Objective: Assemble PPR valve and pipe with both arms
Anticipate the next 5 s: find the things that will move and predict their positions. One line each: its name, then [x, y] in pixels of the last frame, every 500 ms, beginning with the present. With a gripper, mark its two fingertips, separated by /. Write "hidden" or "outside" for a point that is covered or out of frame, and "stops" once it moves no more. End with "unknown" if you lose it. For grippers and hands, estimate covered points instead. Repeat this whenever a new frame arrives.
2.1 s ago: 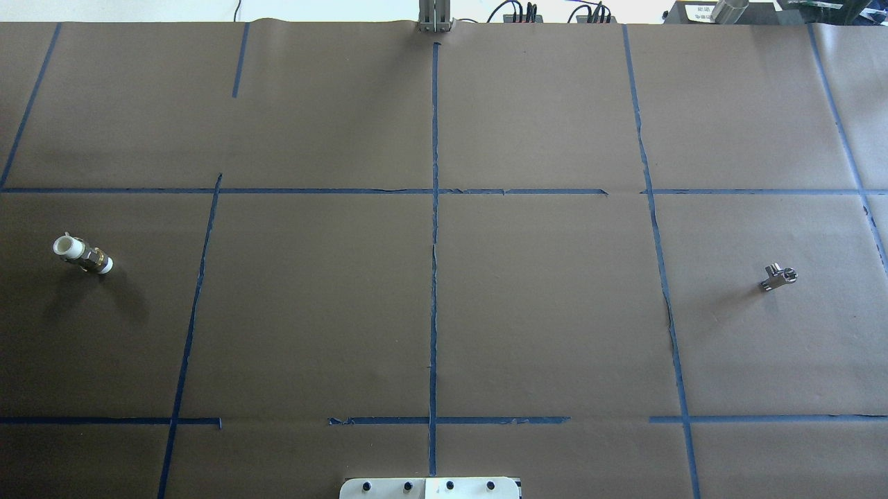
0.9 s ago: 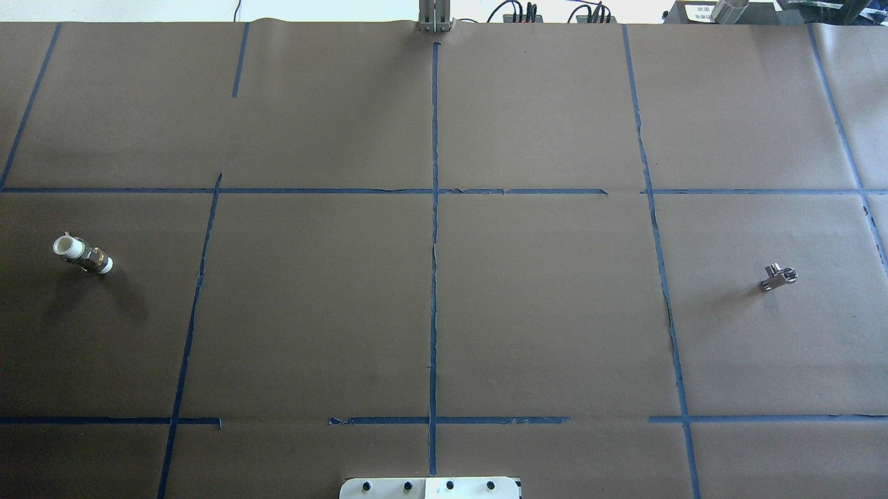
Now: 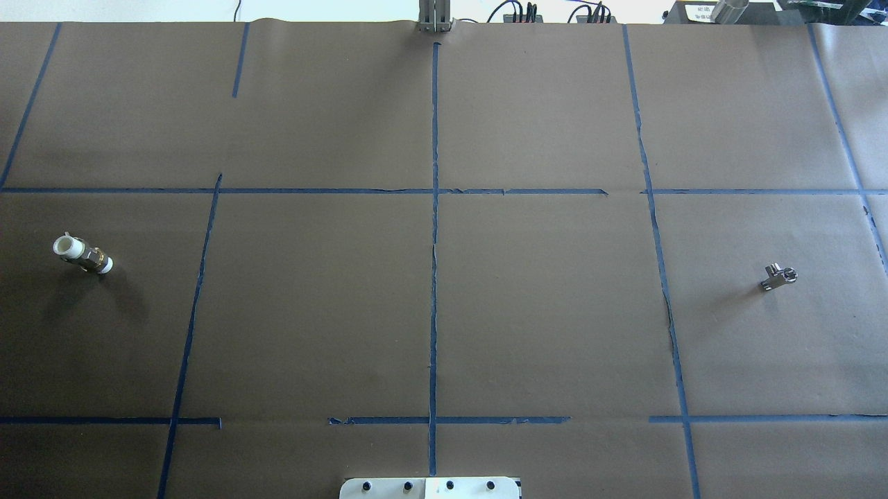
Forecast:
white pipe fitting with metal collar: [83, 255] [83, 255] [83, 255] [83, 255] [83, 255] [93, 255] [165, 255] [237, 255] [309, 255] [424, 256] [435, 269]
robot's left gripper: outside outside/[48, 213] [39, 232]/[92, 234] [50, 240]/[102, 244] [53, 242]/[102, 245] [72, 244]/[92, 245] [79, 238]/[100, 239] [155, 228]/[177, 226] [320, 246]/[342, 242] [413, 247]/[434, 242] [427, 259]/[448, 254]

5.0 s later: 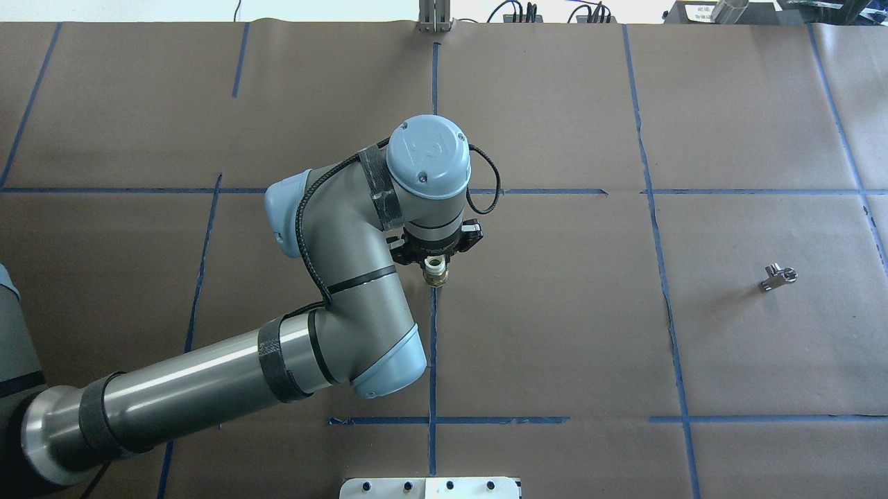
robot's left gripper: [427, 259]/[447, 255] [422, 262]/[443, 257] [406, 262]/[455, 252] [359, 254]/[416, 250] [236, 223]/[292, 234] [2, 170]/[55, 190] outside outside stops
robot's right gripper: outside outside outside outside outside outside outside [848, 228]/outside [785, 250]/[831, 243] [769, 272]/[814, 262] [765, 284]/[810, 273]

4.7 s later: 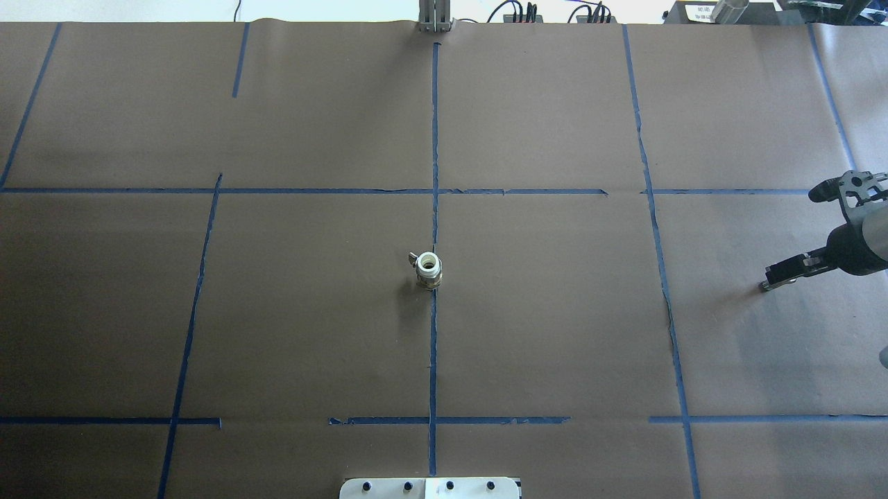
small chrome valve: [778, 277] [778, 277] [777, 276] [772, 272] [743, 252] [675, 231] [591, 223] [506, 216] [459, 230] [429, 253] [426, 256]
robot's right gripper: [767, 278]/[813, 268] [763, 285]/[808, 274] [761, 285]/[802, 274] [768, 281]/[781, 278] [738, 258]/[751, 254] [656, 218]/[671, 214] [544, 211]/[562, 213] [464, 212]/[481, 219] [424, 220]/[441, 228] [418, 247]/[434, 255] [420, 253]/[435, 261]

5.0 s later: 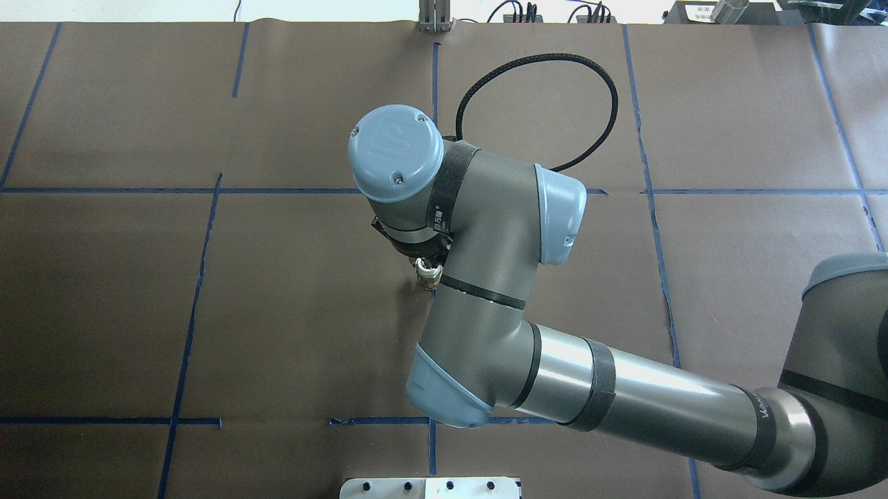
robot's right gripper: [419, 253]/[435, 261] [418, 251]/[434, 258] [419, 251]/[435, 258] [419, 255]/[435, 263] [419, 257]/[435, 264] [420, 255]/[435, 262] [414, 251]/[441, 263] [405, 233]/[458, 252] [489, 179]/[545, 187] [657, 151]/[714, 146] [871, 176]/outside

